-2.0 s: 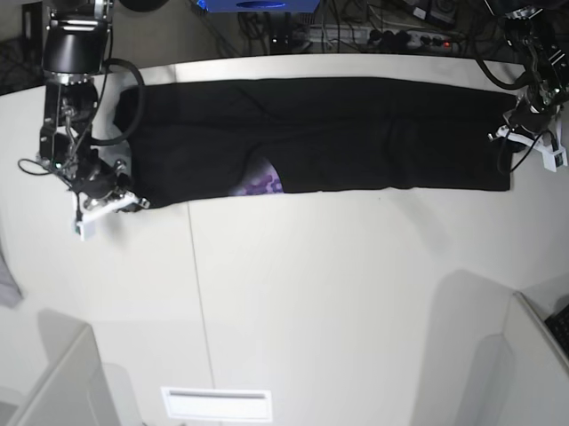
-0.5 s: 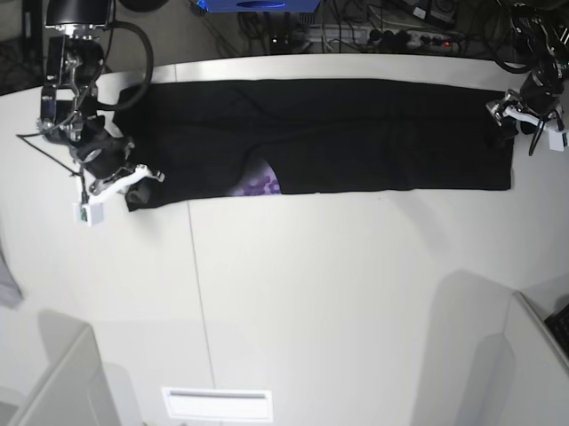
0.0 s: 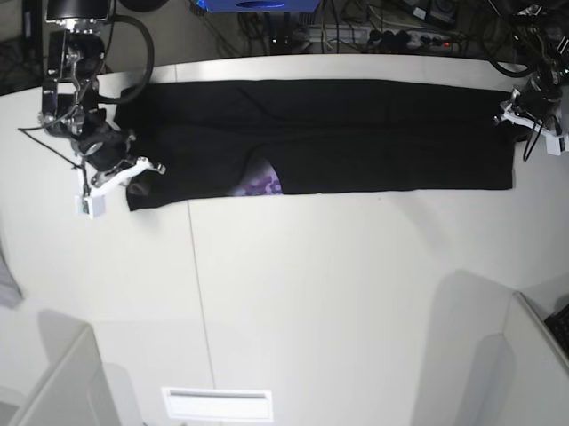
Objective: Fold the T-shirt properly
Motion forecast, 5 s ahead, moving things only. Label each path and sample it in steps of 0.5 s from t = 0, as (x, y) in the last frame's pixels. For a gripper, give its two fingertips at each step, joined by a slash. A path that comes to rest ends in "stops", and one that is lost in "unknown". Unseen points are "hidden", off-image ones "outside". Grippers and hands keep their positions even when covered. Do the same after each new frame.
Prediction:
black printed T-shirt: (310, 138) (335, 138) (337, 139) (317, 140) (302, 140) (297, 140) stops
robot's left gripper: (512, 140)/(502, 144) (529, 141)/(527, 142) (525, 151)/(522, 151) (462, 152)/(459, 152) (405, 148)/(402, 148) (358, 147)/(356, 146) (347, 149)/(344, 148) (348, 149)/(345, 148) (346, 147)/(305, 136) (404, 176)/(404, 176) (412, 182)/(411, 182)
robot's right gripper: (143, 198)/(143, 198) (146, 193)/(146, 193) (147, 192)/(147, 192) (151, 191)/(151, 191) (150, 192)/(150, 192) (150, 193)/(150, 192) (150, 192)/(150, 192) (150, 192)/(150, 192) (150, 192)/(150, 192) (168, 189)/(168, 189) (164, 181)/(164, 181)

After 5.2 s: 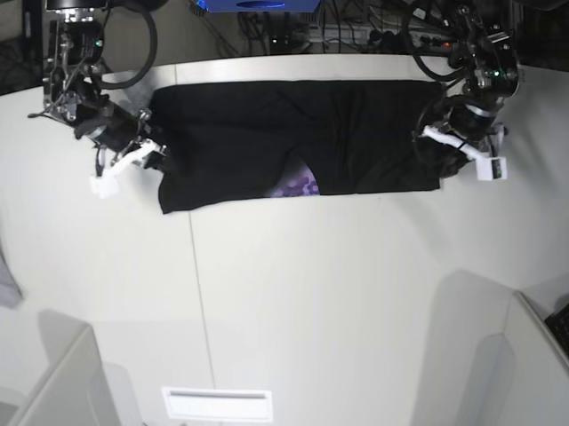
black printed T-shirt: (294, 140) (294, 140) (294, 140) (294, 142) (282, 149) (286, 151) (303, 149) (313, 149) (318, 150) stops
robot's left gripper: (438, 178)/(438, 179) (519, 130)/(518, 131) (506, 132)/(506, 132) (450, 146)/(450, 146) (400, 165)/(399, 165) (360, 178)/(360, 178) (369, 170)/(369, 170) (398, 157)/(398, 157) (398, 148)/(398, 148) (412, 134)/(411, 134) (467, 125)/(467, 125)
robot's right gripper: (174, 178)/(169, 175) (166, 180)/(146, 171) (199, 158)/(178, 152) (191, 152)/(189, 151) (171, 182)/(168, 181) (231, 177)/(228, 177) (286, 178)/(282, 178) (319, 178)/(316, 178) (325, 191)/(322, 190) (332, 182)/(328, 182) (341, 177)/(338, 177)

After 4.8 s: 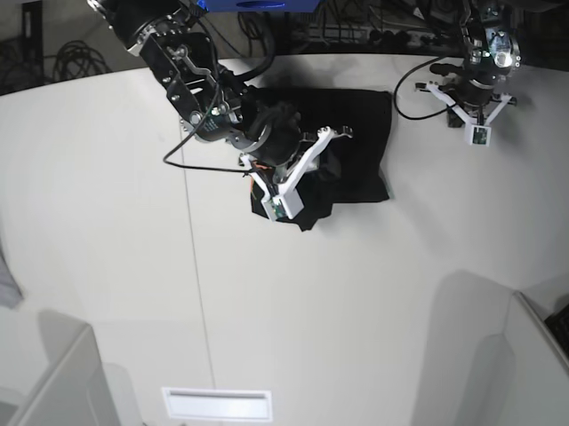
black printed T-shirt: (317, 150) (320, 148) (322, 147) (323, 146) (325, 146) stops
robot's left gripper: (451, 127)/(451, 127) (496, 111)/(496, 111) (517, 108)/(517, 108) (518, 109)/(517, 109) (518, 109)/(518, 109) (518, 109)/(518, 109) (515, 105)/(515, 105) (469, 140)/(462, 139) (456, 163)/(425, 157) (400, 158)/(369, 150) (393, 155)/(365, 155)
robot's right gripper: (336, 180)/(333, 181) (345, 176)/(341, 176) (350, 167)/(347, 167) (352, 165)/(349, 165) (382, 152)/(351, 159) (434, 123)/(405, 145) (359, 167)/(349, 171) (310, 155)/(310, 155) (275, 152)/(275, 152) (260, 150)/(260, 150) (264, 156)/(264, 156)

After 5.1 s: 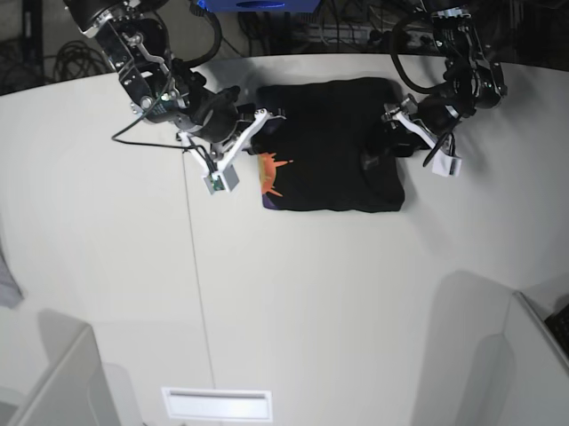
black printed T-shirt: (330, 146) (325, 138) (315, 142) (298, 148) (276, 151) (264, 152) (260, 153) (260, 154) (263, 160) stops
robot's left gripper: (393, 154)/(370, 152) (373, 147)/(369, 146) (355, 161)/(351, 159) (323, 186)/(320, 181) (279, 204)/(277, 198) (270, 199)/(269, 194) (255, 197)/(255, 192) (255, 200)/(255, 195) (254, 236)/(256, 199) (230, 309)/(214, 258) (353, 248)/(353, 248)
robot's right gripper: (264, 156)/(264, 156) (216, 174)/(216, 174) (154, 166)/(154, 166) (105, 145)/(105, 145) (105, 140)/(105, 140) (93, 129)/(93, 129) (92, 135)/(92, 135) (92, 139)/(92, 139) (94, 138)/(94, 138) (91, 138)/(91, 138) (81, 140)/(81, 140)

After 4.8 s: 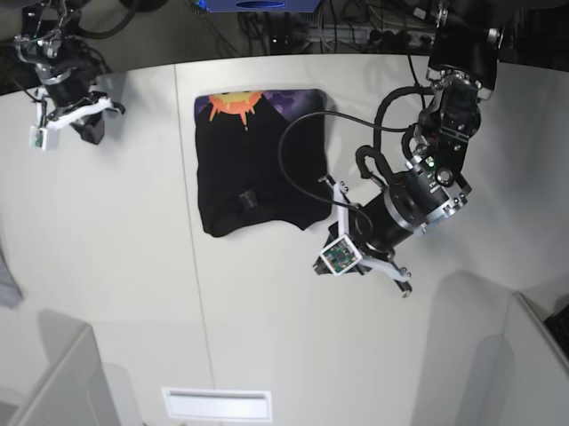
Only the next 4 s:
robot's left gripper: (313, 272)/(313, 271) (370, 186)/(370, 186) (376, 73)/(376, 73) outside outside outside (361, 2)/(361, 2) (361, 25)/(361, 25) unknown
robot's right gripper: (92, 147)/(92, 147) (99, 116)/(99, 116) (103, 67)/(103, 67) (159, 7)/(159, 7) outside outside (199, 3)/(199, 3) (198, 10)/(198, 10) unknown

